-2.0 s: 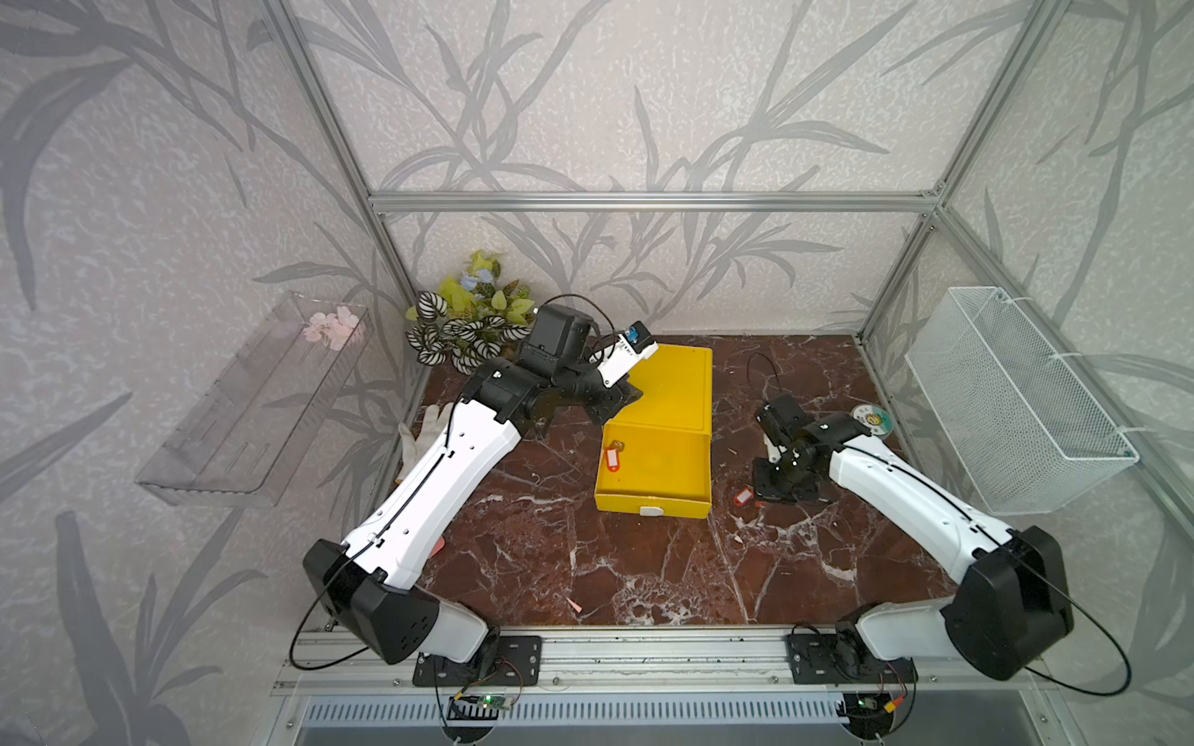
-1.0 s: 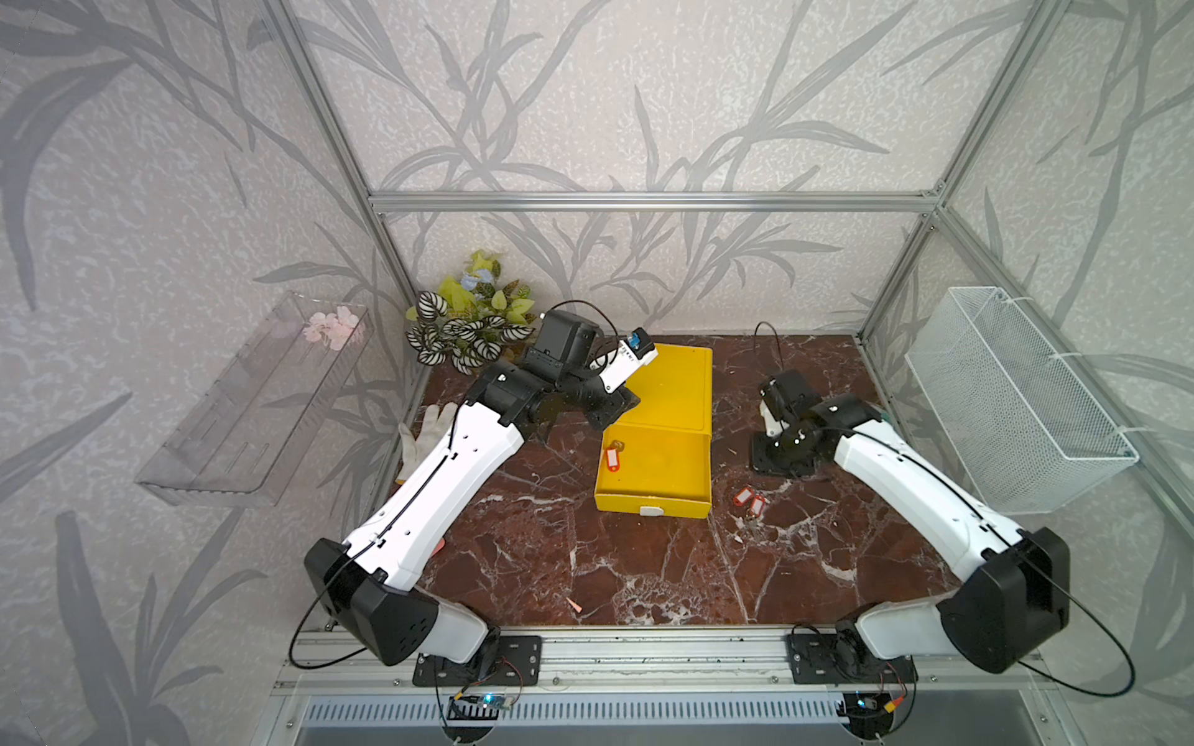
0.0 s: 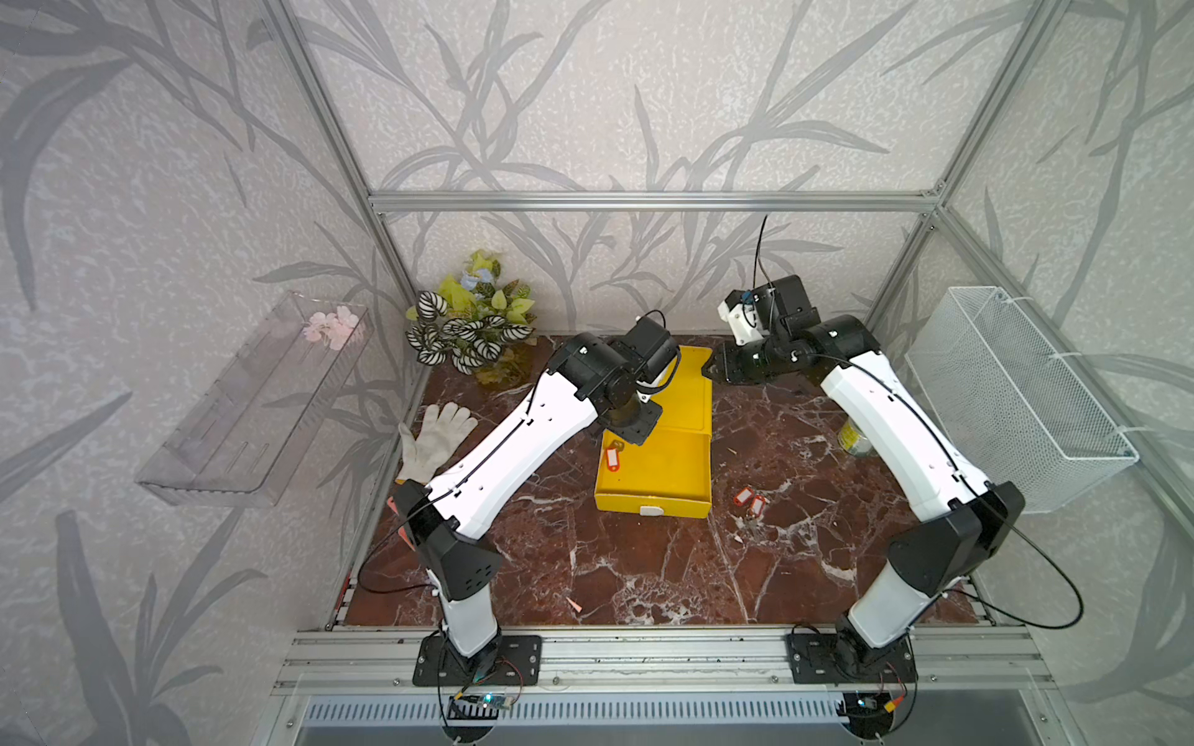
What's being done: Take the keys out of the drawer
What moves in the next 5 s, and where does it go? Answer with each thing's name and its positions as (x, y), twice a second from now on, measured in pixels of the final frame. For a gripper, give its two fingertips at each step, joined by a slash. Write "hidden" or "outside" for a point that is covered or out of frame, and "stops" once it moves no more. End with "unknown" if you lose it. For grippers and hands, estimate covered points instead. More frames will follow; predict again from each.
robot's left gripper: (625, 421)/(638, 429) (625, 429)/(638, 436) (617, 438)/(633, 445) (614, 445)/(631, 452) (615, 449)/(630, 455) (611, 447)/(628, 454) (615, 447)/(632, 453) (619, 453)/(636, 458) (616, 438)/(631, 443) stops
robot's right gripper: (703, 372)/(717, 372) (689, 386)/(704, 385) (689, 394)/(705, 392) (687, 396)/(702, 394) stops

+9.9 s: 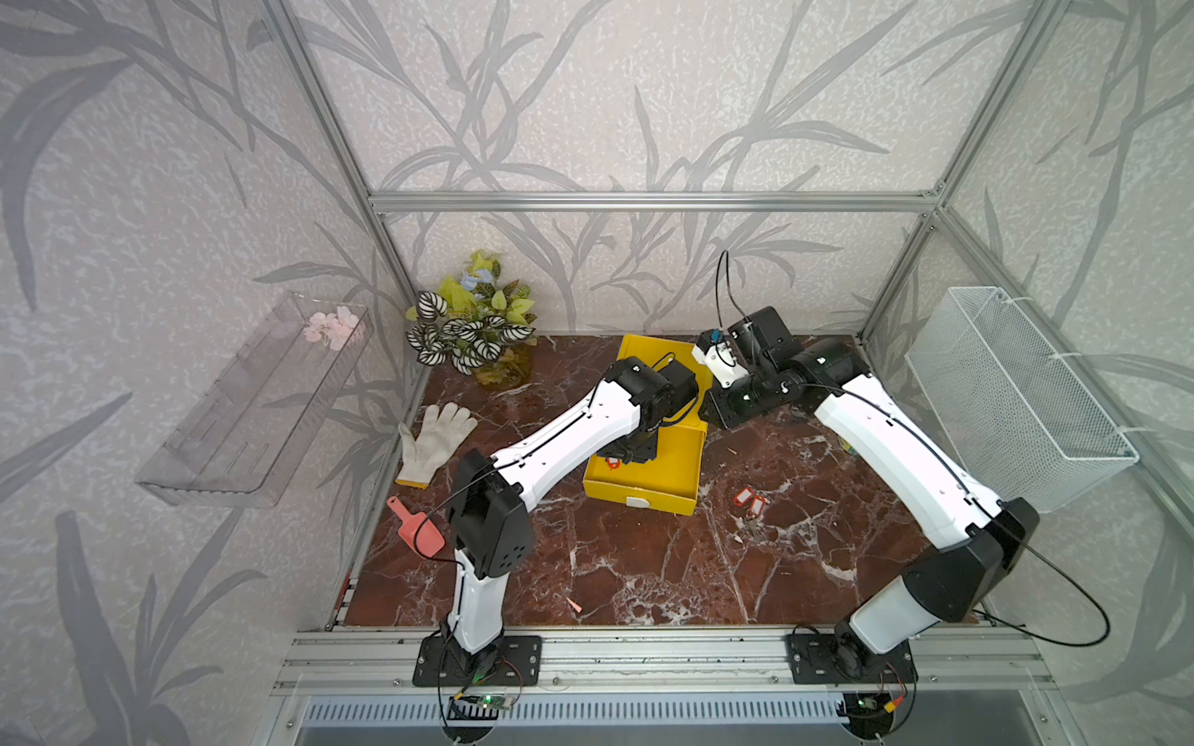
robot's left gripper: (606, 451)/(626, 454) (608, 454)/(627, 456) (616, 459)/(632, 461) (604, 455)/(623, 457) (607, 456)/(625, 458) (615, 457)/(631, 457) (611, 456)/(631, 456) (603, 455)/(624, 455) (612, 458)/(629, 458) (621, 460)/(627, 459) (634, 456)/(640, 456)

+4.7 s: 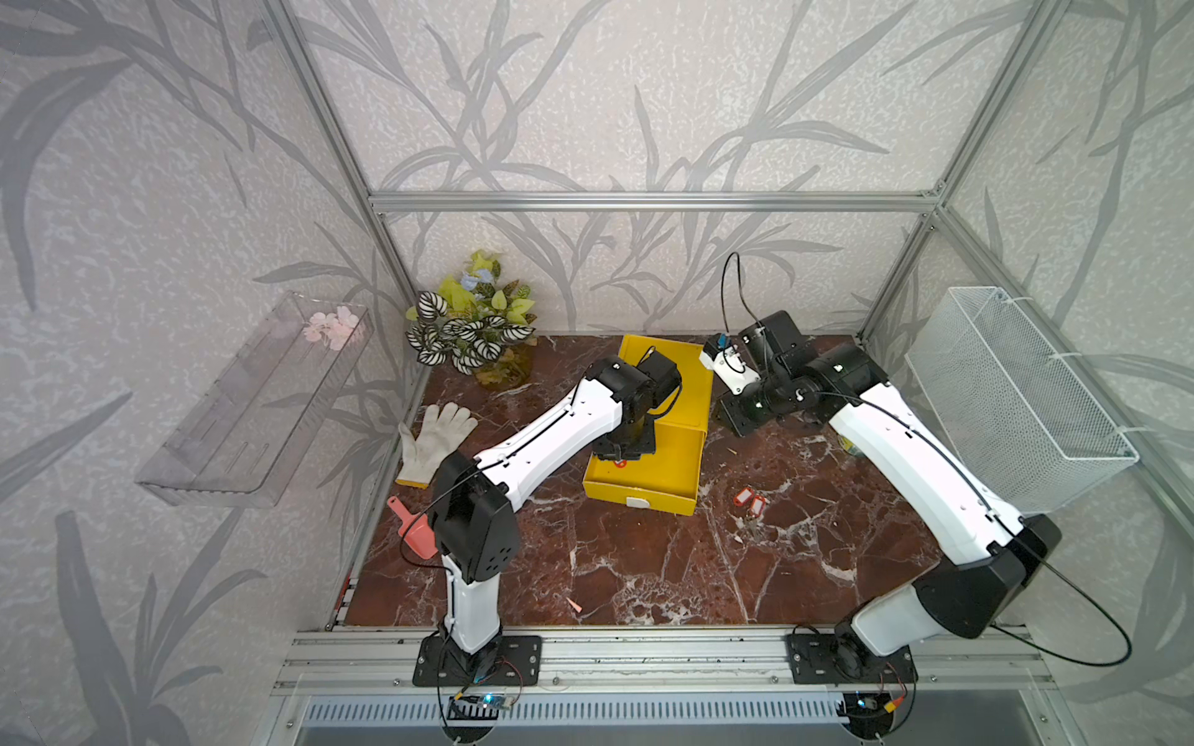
robot's left gripper: (622, 459)/(627, 459) (638, 458)/(645, 459) (576, 417)/(589, 414) (587, 405)/(597, 400) (599, 408)/(607, 403) stops
robot's right gripper: (713, 419)/(721, 414) (710, 416)/(719, 410) (664, 445)/(673, 432) (619, 460)/(625, 447) (623, 469)/(630, 455) (630, 465)/(639, 448) (625, 472)/(640, 447) (638, 463)/(647, 449) (652, 459)/(656, 453) (648, 462)/(659, 449) (643, 458)/(661, 443)

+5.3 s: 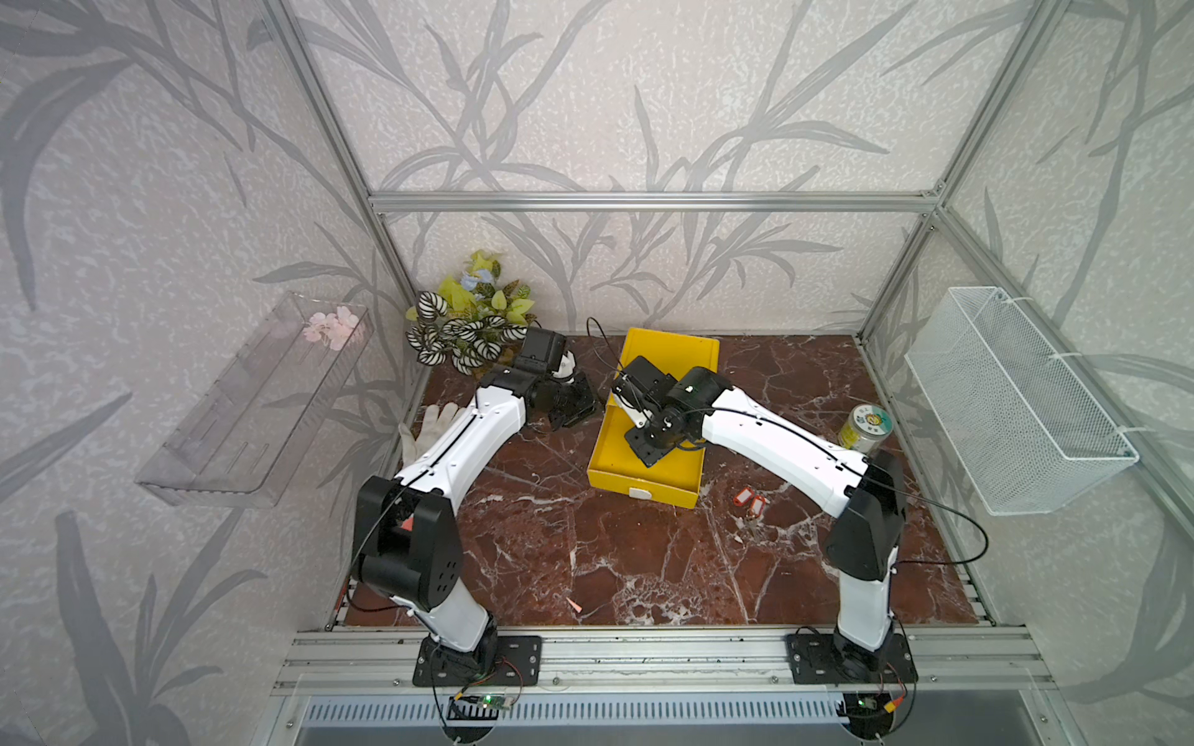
robot's right gripper: (639, 451)/(659, 437) (641, 441)/(658, 431) (668, 442)/(670, 441) (654, 435)/(655, 435) (653, 414)/(665, 406) (663, 439)/(681, 427) (649, 426)/(674, 414) (655, 433)/(675, 425) (669, 440)/(685, 433) (680, 436)/(687, 433) (684, 436)/(686, 435)

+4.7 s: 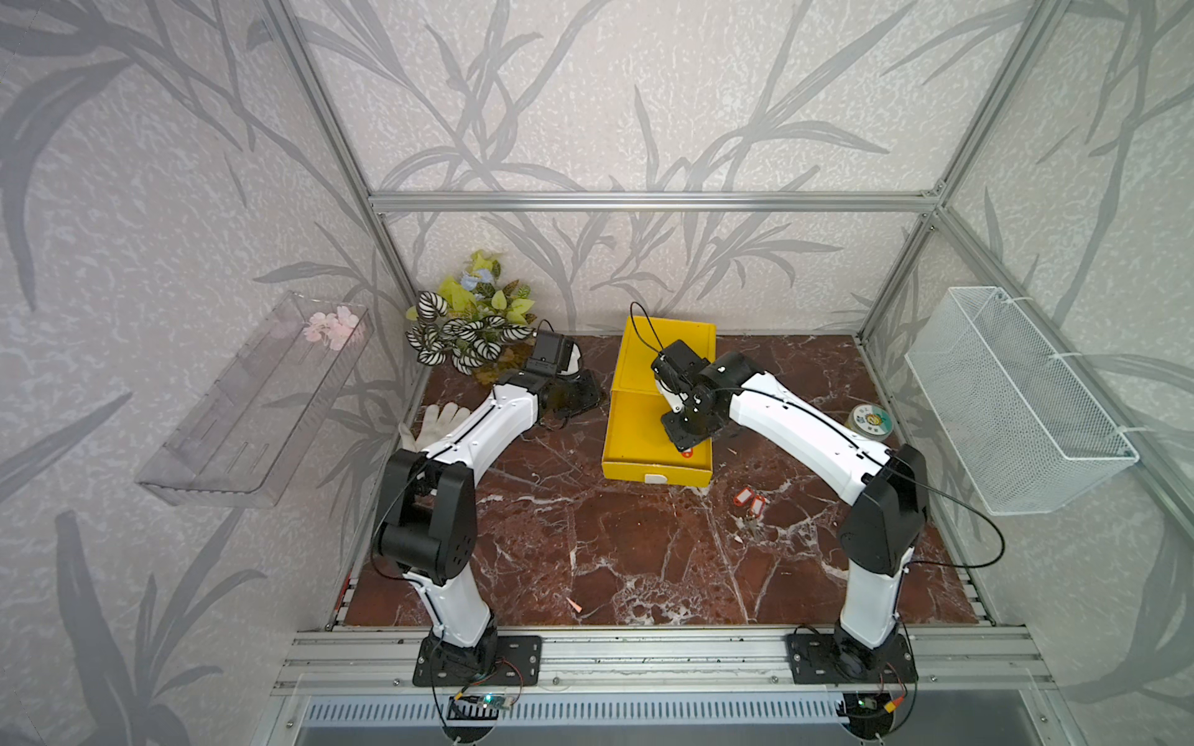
robot's left gripper: (597, 400)/(606, 396) (597, 391)/(606, 386) (592, 390)/(601, 385) (586, 373)/(595, 368) (581, 352)/(590, 347) (581, 367)/(590, 361) (580, 363)/(589, 358) (580, 350)/(589, 344) (580, 343)/(589, 337) stops
robot's right gripper: (685, 437)/(687, 436) (680, 432)/(681, 431) (673, 419)/(692, 409) (667, 449)/(687, 433) (671, 445)/(697, 425) (671, 449)/(693, 437) stops

